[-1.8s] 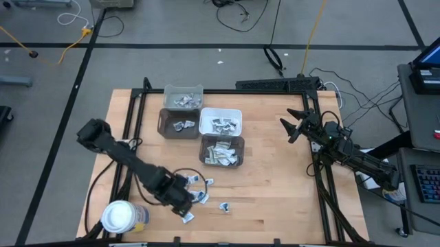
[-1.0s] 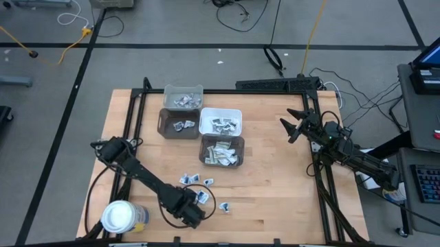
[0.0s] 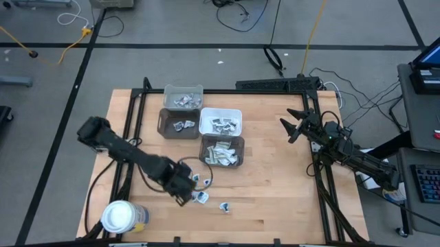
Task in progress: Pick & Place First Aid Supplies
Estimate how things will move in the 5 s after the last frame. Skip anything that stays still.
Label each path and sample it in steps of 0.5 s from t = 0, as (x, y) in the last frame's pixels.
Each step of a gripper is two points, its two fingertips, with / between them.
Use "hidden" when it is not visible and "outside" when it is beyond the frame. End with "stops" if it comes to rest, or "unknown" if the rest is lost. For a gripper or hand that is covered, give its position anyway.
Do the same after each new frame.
small white and blue packet: hidden (183, 168) (174, 134) (172, 122) (176, 125) (181, 128) hidden hidden (181, 129) stops
robot's left gripper: (175, 191)/(175, 191) (170, 167)/(170, 167) (173, 131)/(173, 131) (172, 118)/(172, 118) (182, 122)/(182, 123) (177, 121)/(187, 126) (176, 116)/(188, 121) (183, 138)/(191, 148) (180, 171)/(180, 185) (186, 183)/(184, 196) (186, 185)/(183, 199)

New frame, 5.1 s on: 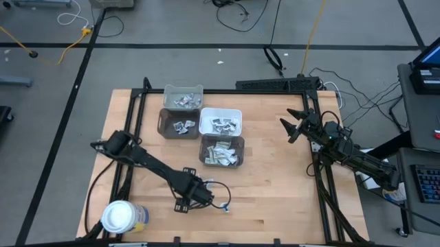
robot's left gripper: (187, 186)/(184, 199) (187, 190)/(186, 193) (182, 184)/(182, 184) (184, 167)/(184, 168) (185, 126)/(185, 127) (178, 118)/(178, 118) (183, 123)/(183, 124) (182, 120)/(186, 125) (180, 115)/(189, 124) (187, 134)/(192, 145) (185, 166)/(186, 180)

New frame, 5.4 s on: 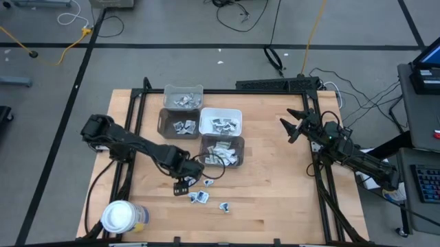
small white and blue packet: (186, 180) hidden hidden hidden hidden hidden hidden hidden (183, 125) stops
robot's left gripper: (183, 172)/(184, 185) (188, 174)/(189, 186) (188, 178)/(189, 181) (184, 174)/(184, 174) (177, 167)/(177, 167) (181, 137)/(181, 137) (173, 117)/(173, 117) (183, 121)/(183, 121) (186, 122)/(189, 124) (183, 117)/(191, 124) (181, 119)/(188, 126)

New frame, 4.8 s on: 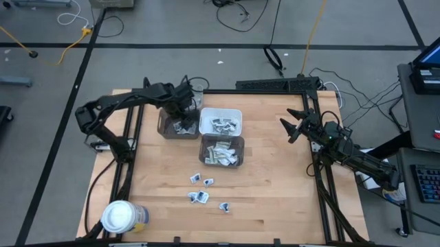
small white and blue packet: (195, 178) (195, 178) (195, 178) (195, 178) hidden hidden hidden hidden (186, 163) hidden hidden
robot's left gripper: (181, 117)/(189, 125) (186, 130)/(191, 139) (190, 155)/(191, 167) (187, 169)/(189, 181) (191, 170)/(193, 181) (198, 173)/(199, 184) (197, 179)/(197, 179) (191, 172)/(191, 172) (182, 168)/(182, 168) (183, 142)/(183, 142) (174, 120)/(174, 120)

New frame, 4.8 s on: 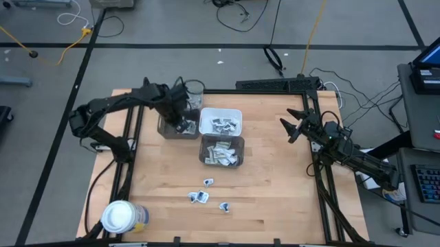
robot's left gripper: (179, 126)/(179, 126) (176, 120)/(176, 120) (185, 124)/(186, 124) (182, 120)/(189, 125) (183, 119)/(190, 127) (187, 136)/(192, 147) (185, 163)/(188, 175) (182, 184)/(183, 197) (192, 185)/(193, 198) (189, 186)/(190, 199) (190, 190)/(191, 203)

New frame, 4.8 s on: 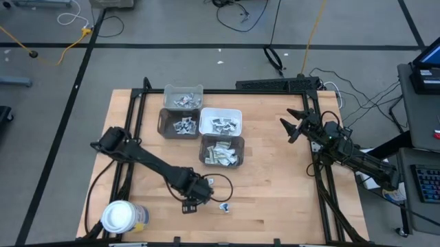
robot's left gripper: (191, 188)/(191, 201) (192, 191)/(192, 203) (190, 195)/(190, 195) (180, 187)/(180, 187) (175, 172)/(175, 172) (181, 135)/(181, 135) (173, 113)/(173, 113) (179, 122)/(179, 122) (179, 120)/(185, 123) (177, 116)/(187, 122) (189, 124)/(196, 133)

